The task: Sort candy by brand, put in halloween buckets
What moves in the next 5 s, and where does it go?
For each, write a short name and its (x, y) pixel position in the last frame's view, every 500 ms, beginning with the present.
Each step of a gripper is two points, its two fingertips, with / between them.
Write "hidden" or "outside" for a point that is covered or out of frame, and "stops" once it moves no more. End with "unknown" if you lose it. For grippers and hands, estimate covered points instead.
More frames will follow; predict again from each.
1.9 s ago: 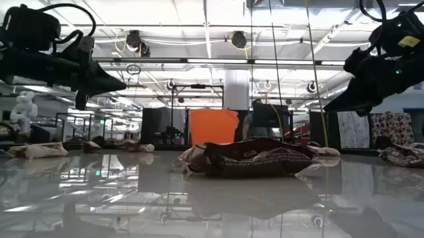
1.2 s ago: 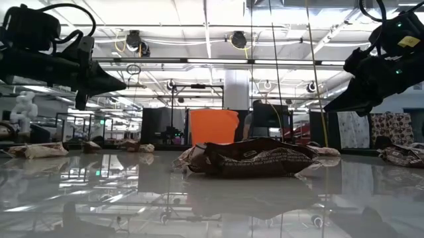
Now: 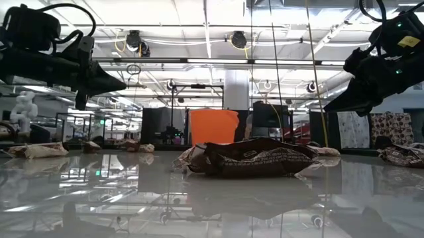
robot's left gripper: (126, 87)/(126, 87) (126, 87)/(126, 87) (126, 87)/(126, 87) (126, 87)/(126, 87) (126, 85)/(126, 85) (127, 74)/(127, 74) (145, 46)/(145, 45) (175, 54)/(175, 54) (204, 95)/(204, 95) (206, 133)/(211, 136) (204, 148)/(209, 148)
robot's right gripper: (324, 112)/(324, 112) (324, 112)/(324, 112) (324, 112)/(324, 112) (324, 112)/(324, 112) (324, 111)/(324, 111) (310, 73)/(310, 73) (297, 40)/(297, 40) outside outside (282, 15)/(282, 15) (281, 19)/(281, 19)

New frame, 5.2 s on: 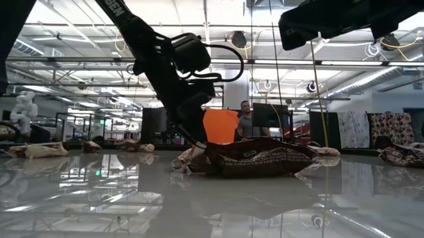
small brown candy bar: hidden hidden hidden hidden hidden hidden hidden (207, 127) (214, 93) hidden hidden
robot's left gripper: (204, 149)/(209, 148) (203, 150)/(203, 150) (211, 141)/(211, 141) (212, 140)/(214, 140) (208, 151)/(214, 148) (210, 158)/(215, 154) (211, 157)/(211, 156) (220, 108)/(220, 108) (222, 69)/(222, 69) (212, 75)/(212, 75) (212, 80)/(215, 78)

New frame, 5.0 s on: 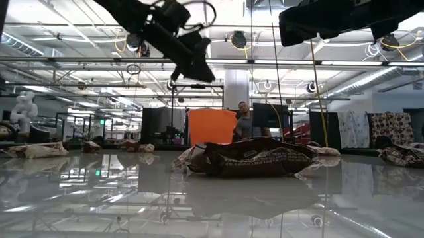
small brown candy bar: (91, 147) (91, 147) (91, 147) (91, 147) (91, 147) (91, 147) (91, 147) (96, 145) (144, 126) (185, 110) (201, 103)
robot's left gripper: (212, 80)/(215, 78) (167, 93)/(171, 91) (127, 114)/(130, 114) (103, 138)/(103, 142) (98, 148)/(96, 153) (100, 147)/(97, 153) (98, 147)/(96, 153) (100, 148)/(100, 148) (146, 116)/(146, 116) (207, 69)/(207, 69) (208, 88)/(208, 88)
robot's right gripper: (281, 20)/(281, 20) (281, 20)/(281, 20) (281, 20)/(281, 20) (280, 18)/(280, 18) (280, 19)/(280, 19) (280, 19)/(280, 19) (280, 19)/(280, 19) (280, 18)/(280, 18) (280, 18)/(280, 18) (279, 21)/(279, 21) (265, 36)/(265, 36)

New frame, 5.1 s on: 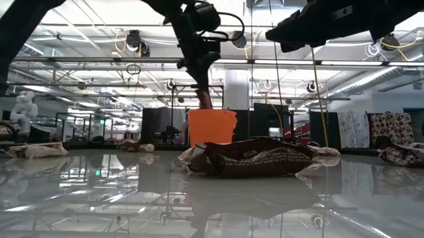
brown and white candy bar: (217, 159) (217, 159) (217, 159) (217, 159) (219, 159) (224, 159) (229, 159) (230, 151) (226, 106) (217, 59) (211, 88)
dark brown candy with white print: (253, 158) (253, 158) (253, 158) (253, 158) (254, 158) (258, 159) (263, 160) (265, 158) stops
robot's left gripper: (207, 89)/(208, 89) (203, 75)/(205, 75) (175, 71)/(175, 69) (175, 92)/(168, 89) (184, 147)/(177, 154) (197, 144)/(187, 155) (200, 172)/(194, 183) (200, 174)/(199, 177) (196, 106)/(196, 106) (199, 63)/(199, 63) (202, 93)/(202, 93)
robot's right gripper: (265, 37)/(265, 37) (265, 37)/(265, 37) (265, 37)/(265, 37) (268, 36)/(268, 36) (269, 32)/(269, 32) (268, 31)/(268, 31) (268, 31)/(268, 31) (267, 29)/(267, 29) (267, 29)/(267, 29) (266, 28)/(266, 28) (267, 42)/(267, 42)

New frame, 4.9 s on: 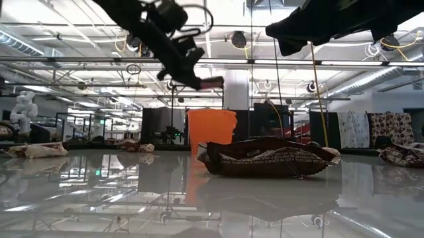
brown and white candy bar: (210, 83) (216, 102) hidden hidden hidden hidden hidden hidden hidden hidden hidden
brown wrapped candy bar: (407, 156) (407, 156) (407, 156) (407, 156) (407, 156) (407, 156) (388, 155) (386, 155) (386, 155) (387, 155) (391, 155)
robot's left gripper: (200, 88)/(200, 88) (206, 107)/(206, 107) (203, 104)/(206, 104) (239, 53)/(241, 51) (293, 25)/(294, 23) (307, 54)/(310, 51) (304, 92)/(308, 91) (347, 122)/(354, 123) (343, 131)/(353, 133) (349, 146)/(373, 149) (361, 160)/(378, 163)
robot's right gripper: (265, 33)/(265, 33) (295, 77)/(295, 77) (298, 86)/(298, 86) (323, 85)/(323, 85) outside (423, 153)/(423, 153) (372, 140)/(372, 140) (387, 145)/(387, 145) (393, 150)/(393, 150) (388, 156)/(388, 156) (384, 156)/(384, 156)

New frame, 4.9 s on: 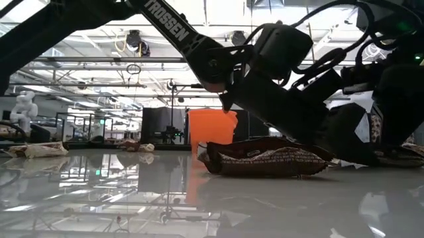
brown wrapped candy bar: (391, 156) (365, 136) (306, 108) (253, 107) hidden hidden hidden hidden hidden hidden hidden
robot's left gripper: (358, 158)/(378, 163) (363, 138)/(367, 138) (256, 79)/(257, 81) (209, 86)/(210, 87) (205, 102)/(208, 102) (169, 89)/(173, 88) (107, 107)/(102, 107) (76, 127)/(67, 130) (72, 138)/(63, 142) (67, 149)/(59, 152) (64, 150)/(64, 150)
robot's right gripper: (385, 157)/(385, 157) (385, 154)/(385, 154) (363, 146)/(363, 146) (330, 129)/(330, 129) (329, 129)/(329, 129) (317, 125)/(317, 125) (316, 125)/(316, 125) (309, 120)/(309, 120) (311, 121)/(311, 121) (311, 121)/(311, 121) (307, 117)/(307, 117)

